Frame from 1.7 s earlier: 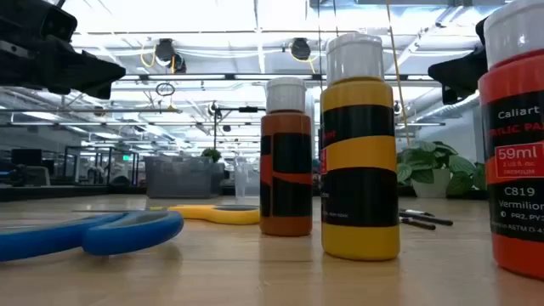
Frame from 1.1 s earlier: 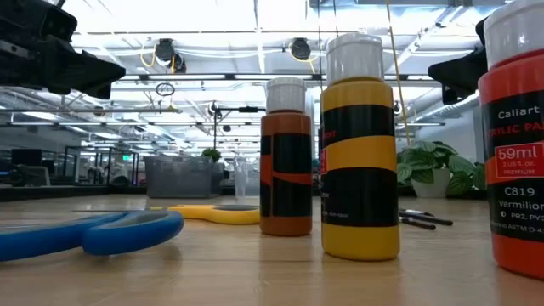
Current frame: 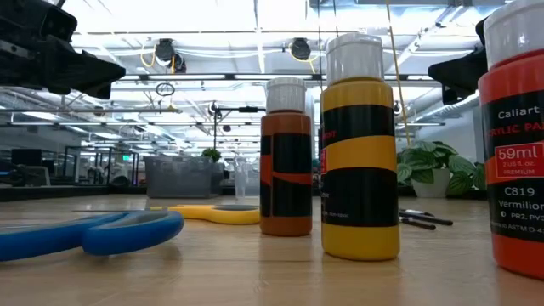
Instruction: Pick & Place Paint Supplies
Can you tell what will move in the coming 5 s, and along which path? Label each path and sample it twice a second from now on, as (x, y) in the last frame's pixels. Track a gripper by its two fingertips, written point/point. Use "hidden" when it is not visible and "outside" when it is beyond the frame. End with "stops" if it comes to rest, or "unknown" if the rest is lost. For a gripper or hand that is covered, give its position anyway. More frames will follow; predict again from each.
paintbrush with yellow bristles: hidden hidden hidden hidden hidden hidden hidden hidden hidden (486, 211) (469, 212)
robot's right gripper: (425, 94)/(425, 94) (425, 94)/(425, 94) (425, 94)/(425, 94) (424, 69)/(424, 69) (427, 48)/(427, 48) (425, 37)/(425, 37) outside (416, 82)/(431, 113) (477, 192)/(510, 203) (454, 209)/(480, 224) (416, 203)/(428, 217)

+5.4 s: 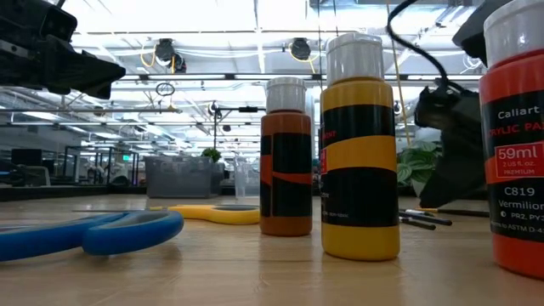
paintbrush with yellow bristles: (468, 212) (468, 212) (469, 204) (471, 196) (452, 168) (393, 115) hidden hidden hidden hidden hidden
robot's right gripper: (420, 225)/(419, 227) (434, 249)/(429, 241) (459, 262)/(458, 261) (447, 244)/(447, 244) (393, 161)/(393, 161) (343, 80)/(343, 80) (332, 100)/(332, 100) (333, 144)/(333, 144) (320, 136)/(327, 138) (313, 142)/(309, 148) (380, 217)/(371, 214)

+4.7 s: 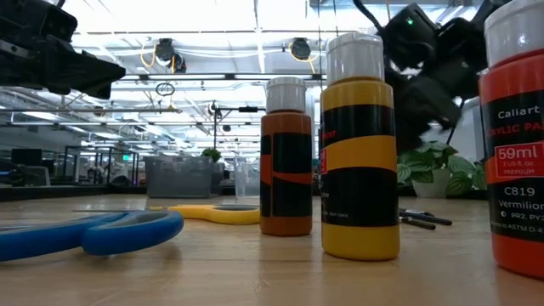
paintbrush with dark bristles: (392, 209) (388, 207) (405, 207) (422, 207) (433, 207) (444, 208) (446, 208) (446, 208) (446, 208) (442, 207) (440, 207)
robot's right gripper: (346, 185)/(338, 187) (386, 223)/(379, 218) (417, 204)/(411, 202) (417, 183)/(411, 189) (478, 232)/(476, 232) (455, 190)/(454, 190) (489, 229)/(474, 227) (519, 262)/(515, 260) (492, 250)/(492, 250) (421, 184)/(421, 184) (370, 120)/(370, 120)

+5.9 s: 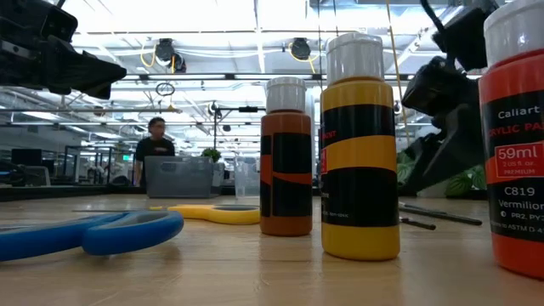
paintbrush with dark bristles: (438, 207) (440, 207) (442, 207) (443, 207) (442, 207) (442, 204) (431, 177) (412, 149) hidden hidden hidden
robot's right gripper: (414, 197)/(398, 204) (461, 217)/(444, 219) (404, 209)/(400, 202) (412, 238)/(407, 230) (442, 255)/(440, 253) (425, 241)/(425, 241) (381, 169)/(381, 169) (337, 89)/(337, 89) (339, 94)/(339, 94) (338, 142)/(338, 142) (333, 140)/(339, 142)

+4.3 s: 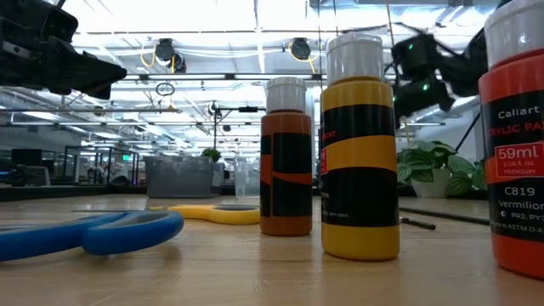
long black paintbrush: (437, 214) (437, 214) (437, 214) (437, 214) (437, 214) (440, 212) (435, 207) (429, 206) (422, 205) (415, 199) (405, 174)
robot's right gripper: (339, 131)/(339, 131) (336, 143)/(340, 144) (317, 102)/(317, 109) (355, 167)/(354, 170) (428, 193)/(416, 200) (448, 228)/(442, 229) (381, 177)/(378, 174) (361, 205)/(357, 199) (371, 231)/(367, 227) (392, 241)/(390, 239) (375, 229)/(375, 229)

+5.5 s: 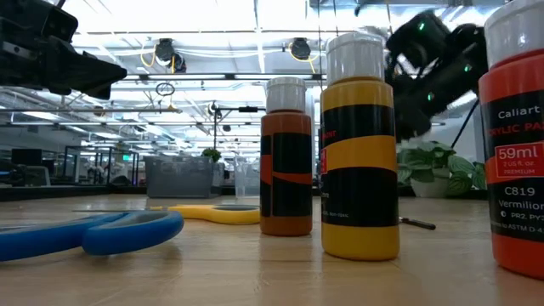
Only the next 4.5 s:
dark brown paintbrush: (398, 219) (398, 219) (398, 219) (398, 219) (398, 219) (407, 218) (429, 216) (449, 214) (466, 212) (476, 211)
robot's right gripper: (340, 158)/(340, 158) (319, 86)/(319, 86) (332, 118)/(332, 118) (332, 143)/(333, 143) (318, 124)/(324, 126) (310, 127)/(306, 129) (353, 218)/(352, 218) (359, 204)/(359, 204) (470, 202)/(472, 202) (512, 212)/(514, 213)

